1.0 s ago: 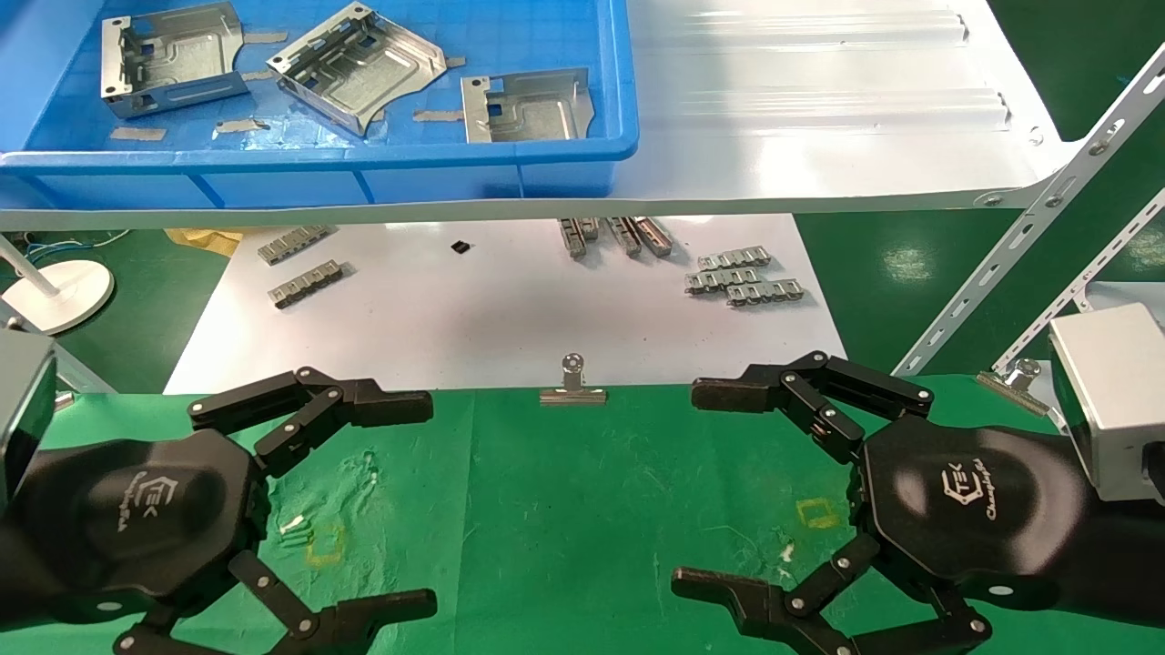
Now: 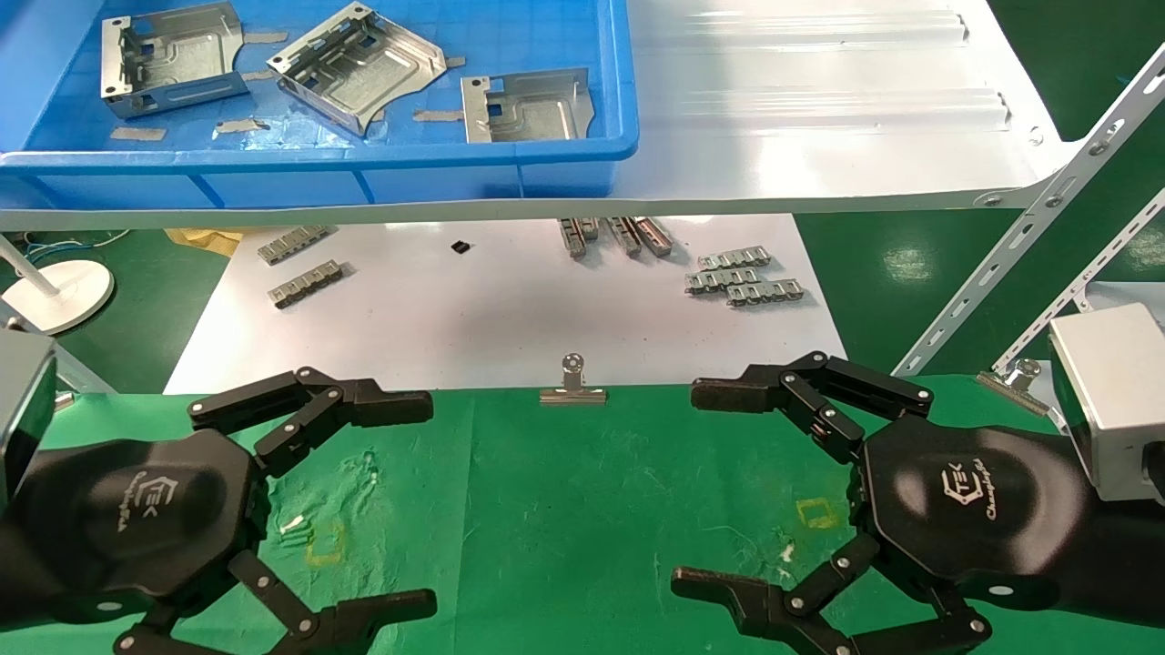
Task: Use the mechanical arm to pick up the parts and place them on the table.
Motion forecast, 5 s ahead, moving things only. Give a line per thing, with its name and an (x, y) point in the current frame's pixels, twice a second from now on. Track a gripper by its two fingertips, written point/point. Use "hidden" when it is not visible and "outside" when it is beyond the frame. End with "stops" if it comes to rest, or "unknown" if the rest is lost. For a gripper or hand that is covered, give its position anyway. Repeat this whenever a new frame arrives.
silver sheet-metal bracket: (357, 67) (357, 67) (357, 67) (357, 67) (357, 67) (357, 67) (357, 67) (357, 65) (352, 60) (339, 35) (341, 10)
robot's left gripper: (428, 583)/(427, 422) (428, 583)/(427, 422) (428, 583)/(427, 422) (428, 583)/(427, 422) (428, 583)/(427, 422) (428, 407)/(410, 270) (362, 1)/outside (353, 37)/outside (348, 37)/(299, 5) (316, 9)/outside outside
robot's right gripper: (744, 557)/(746, 411) (737, 545)/(739, 417) (720, 513)/(723, 439) (715, 485)/(716, 462) (714, 477)/(715, 469) (714, 477)/(715, 469) (714, 477)/(715, 469) (715, 484)/(716, 462) (721, 514)/(724, 438) (736, 545)/(739, 418) (744, 557)/(746, 411)

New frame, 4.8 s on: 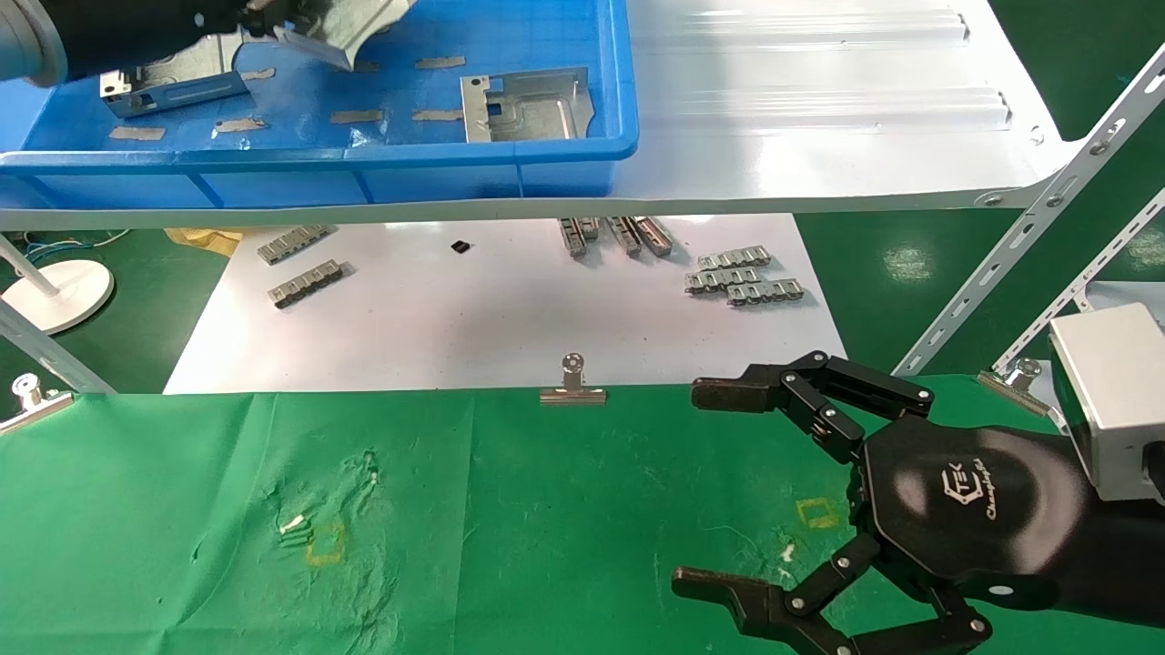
silver sheet-metal bracket: (328, 5) (361, 17) (395, 55) (395, 291) (313, 515) (309, 550) (315, 538) (321, 524) stops
robot's left gripper: outside outside outside (391, 202)/(388, 184) (352, 436)/(353, 421) (336, 499)/(339, 486) (327, 490)/(330, 473) (348, 460)/(341, 420) (342, 465)/(320, 398) (358, 466)/(334, 384) (383, 465)/(363, 373)

